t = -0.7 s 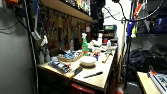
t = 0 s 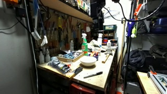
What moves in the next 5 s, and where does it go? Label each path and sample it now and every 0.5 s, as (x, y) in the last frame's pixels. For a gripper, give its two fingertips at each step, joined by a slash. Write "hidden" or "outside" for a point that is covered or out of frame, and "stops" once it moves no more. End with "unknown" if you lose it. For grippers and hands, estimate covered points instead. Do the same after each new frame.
black marker pen: (93, 75) (93, 75) (93, 75) (93, 75) (93, 75) (93, 75) (93, 75) (93, 75) (93, 75) (94, 74) (95, 72)
gripper: (101, 31)/(97, 29) (100, 35)/(95, 35) (103, 51)/(99, 55) (103, 53)/(102, 58) (105, 65)/(110, 72) (100, 68)/(106, 77) (97, 68)/(102, 77) (95, 68)/(100, 75) (95, 71)/(99, 77) (94, 74)/(96, 77) (96, 71)/(97, 72)

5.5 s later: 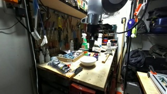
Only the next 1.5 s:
black marker pen: (89, 51) (88, 50) (86, 53) (86, 58)
gripper: (90, 51)/(90, 52) (88, 49)/(87, 50) (89, 56)/(88, 57) (89, 53)/(85, 57)

